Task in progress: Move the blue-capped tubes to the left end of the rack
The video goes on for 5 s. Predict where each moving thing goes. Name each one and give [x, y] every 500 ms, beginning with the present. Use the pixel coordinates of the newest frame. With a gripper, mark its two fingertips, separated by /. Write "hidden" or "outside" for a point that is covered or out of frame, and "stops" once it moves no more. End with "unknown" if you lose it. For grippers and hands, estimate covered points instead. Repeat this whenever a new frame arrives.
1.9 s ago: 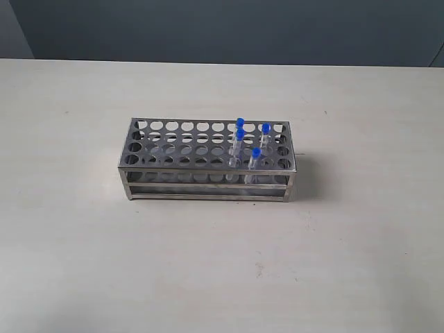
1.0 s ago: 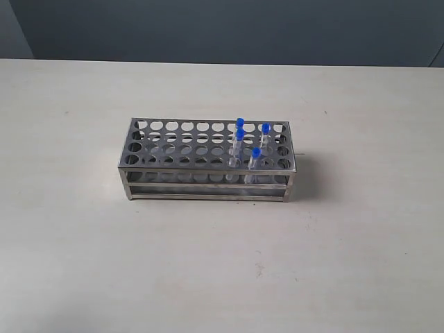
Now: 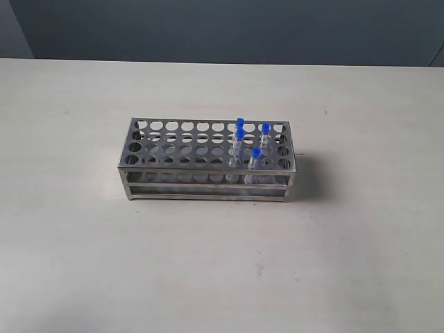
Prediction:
blue-capped clear tube: [264, 144] [264, 144] [264, 144] [257, 127] [242, 82] [221, 54] [179, 91] [143, 126] [142, 135] stops
robot's right gripper: outside [285, 127]/[299, 116] [262, 132]/[279, 120] [258, 139]/[271, 129] [263, 110]/[269, 105] [199, 35]/[206, 28] [129, 86]/[135, 81] [135, 113]/[145, 105] [235, 50]/[251, 42] [252, 126]/[271, 115] [244, 160]/[262, 149]

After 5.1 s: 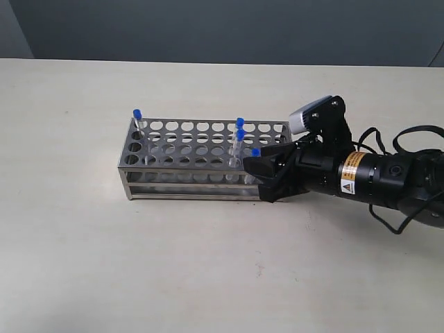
blue-capped clear tube: [252, 166] [246, 143] [241, 119] [190, 91] [146, 105] [137, 123] [138, 141] [139, 144] stops
robot's right gripper: [245, 162]/[262, 151] [245, 161]/[256, 154] [249, 145]/[255, 141] [183, 70]/[191, 63] [131, 91]/[138, 85] [128, 108]/[135, 103] [120, 125]/[133, 113] [139, 29]/[154, 20] [243, 103]/[256, 94] [240, 139]/[252, 132] [234, 136]/[246, 129]

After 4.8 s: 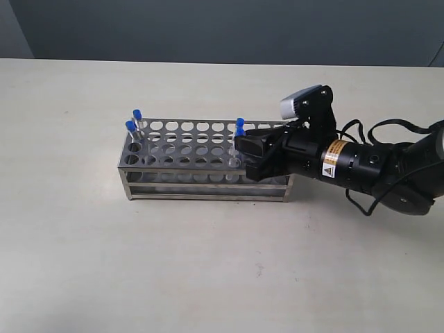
blue-capped clear tube: [234, 155] [234, 155] [232, 156] [231, 154] [227, 128] [192, 115] [139, 119] [129, 131] [135, 150] [136, 154] [136, 154]
robot's right gripper: [237, 141]/[248, 135] [232, 134]/[243, 128] [230, 143]/[241, 136] [217, 141]/[223, 138] [216, 110]/[222, 106] [202, 76]/[209, 71] [98, 96]/[105, 90] [105, 116]/[111, 110] [106, 125]/[120, 111] [170, 17]/[190, 5] [226, 100]/[243, 91]

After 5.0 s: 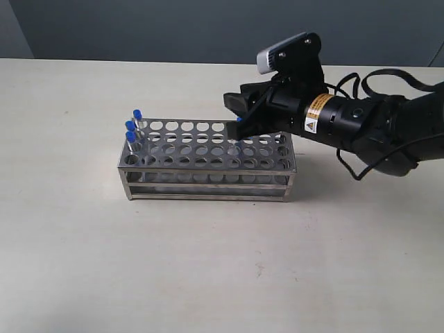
blue-capped clear tube: [235, 142] [235, 142] [234, 129] [226, 104] [162, 105] [127, 137] [129, 145] [132, 145] [135, 165] stops
robot's right gripper: [226, 100]/[243, 91] [227, 118]/[243, 110] [230, 127]/[236, 124] [222, 84]/[229, 79] [136, 66]/[144, 59] [106, 128]/[114, 121] [116, 127]/[123, 120] [115, 128]/[124, 119] [115, 128]/[124, 118] [120, 103]/[128, 95] outside

